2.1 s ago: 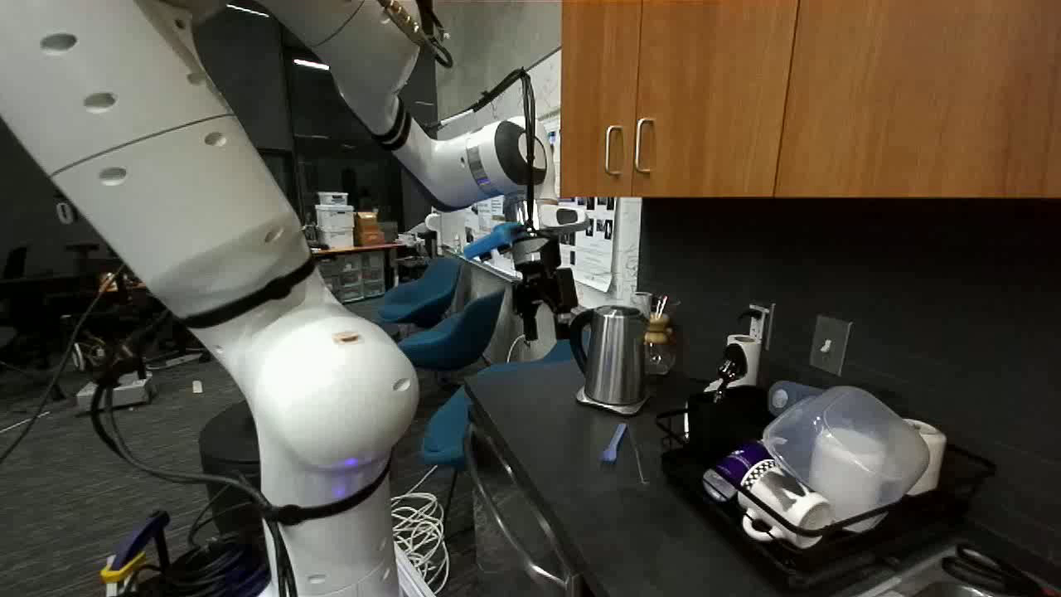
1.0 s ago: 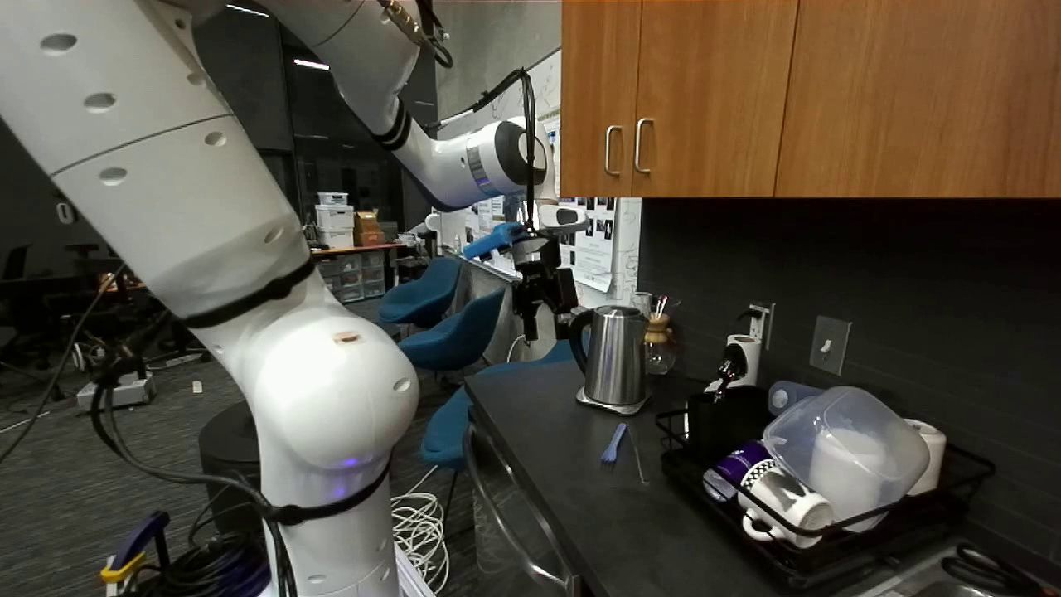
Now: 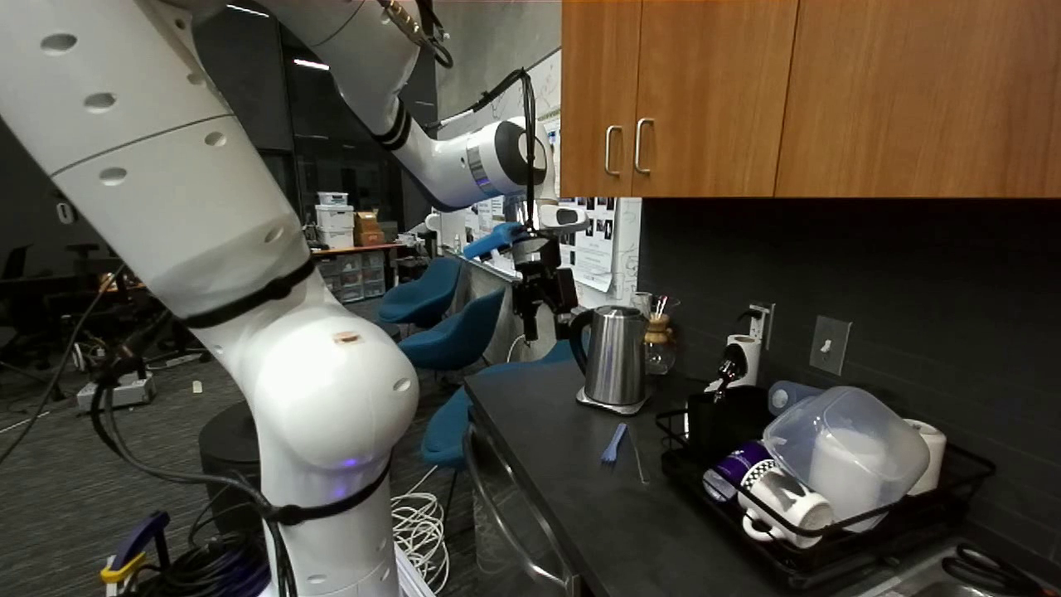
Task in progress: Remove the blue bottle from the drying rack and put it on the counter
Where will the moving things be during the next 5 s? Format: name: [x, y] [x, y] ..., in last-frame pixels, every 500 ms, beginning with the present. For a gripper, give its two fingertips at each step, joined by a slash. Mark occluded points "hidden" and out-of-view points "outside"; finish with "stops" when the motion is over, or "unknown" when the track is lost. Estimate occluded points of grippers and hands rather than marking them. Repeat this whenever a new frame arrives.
gripper: [563, 341]/[533, 342] [556, 353]/[526, 353] [577, 392]/[546, 393] [618, 389]/[586, 391] [639, 371]/[610, 368] [643, 379]/[612, 374] [642, 379]/[611, 374] [657, 389]/[626, 383] [709, 409]/[676, 401] [729, 432]/[692, 422] [733, 459]/[695, 448]

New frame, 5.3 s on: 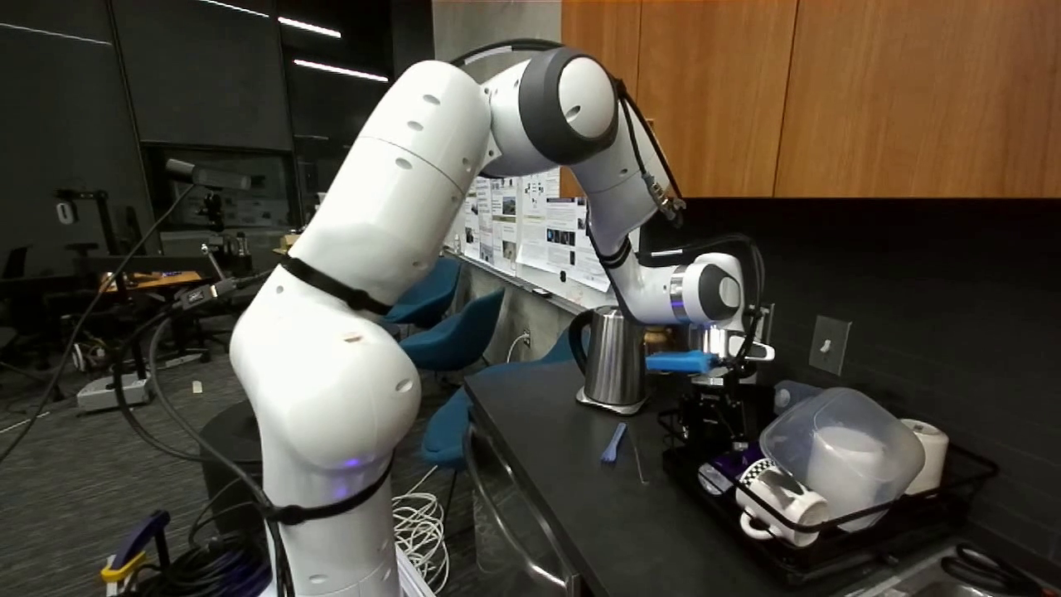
blue-purple pump bottle: [738, 464] [737, 460] [736, 456] [758, 415] [747, 415] [727, 415] [710, 401] [670, 392] [658, 373] [645, 367] [625, 381]
gripper: [735, 465]/[696, 454] [730, 472]/[704, 464] [734, 463]/[712, 457] [760, 421]/[736, 420] [745, 425]/[721, 424] [718, 427]/[696, 425] [706, 412]/[686, 411] [659, 403]/[642, 404] [655, 382]/[636, 389] [667, 360]/[645, 372] [637, 377]/[615, 385]

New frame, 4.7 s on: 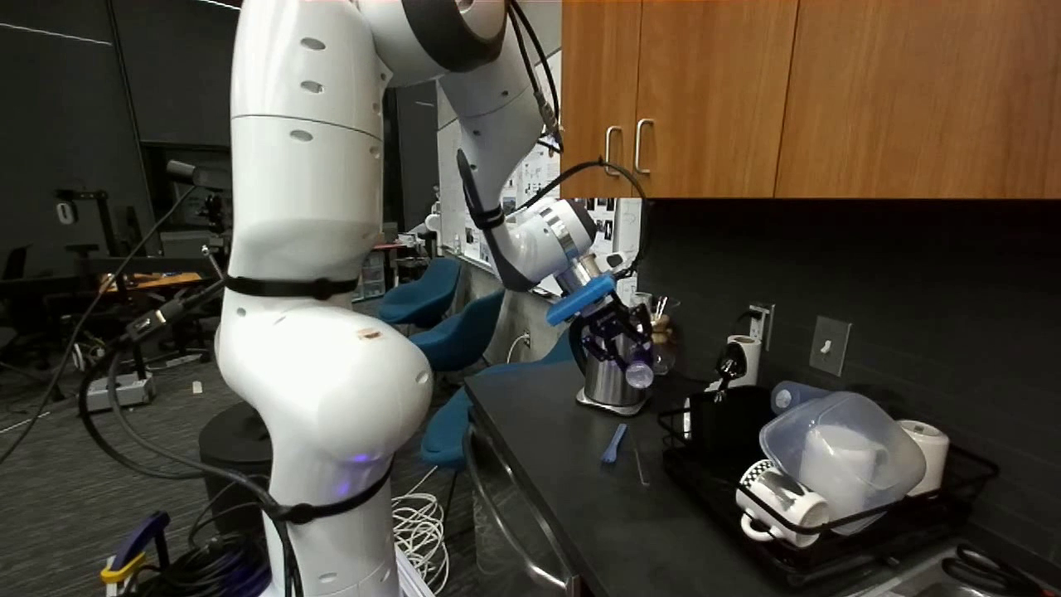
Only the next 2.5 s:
blue-purple pump bottle: [638, 365] [614, 395] [605, 423] [611, 435] [616, 447] [622, 458]
blue plastic utensil: [615, 443] [615, 443] [615, 443] [594, 435] [573, 428] [554, 421]
gripper: [652, 362]/[630, 372] [629, 395]/[606, 401] [619, 425]/[596, 428] [635, 425]/[601, 429] [654, 415]/[611, 420] [663, 418]/[624, 414]

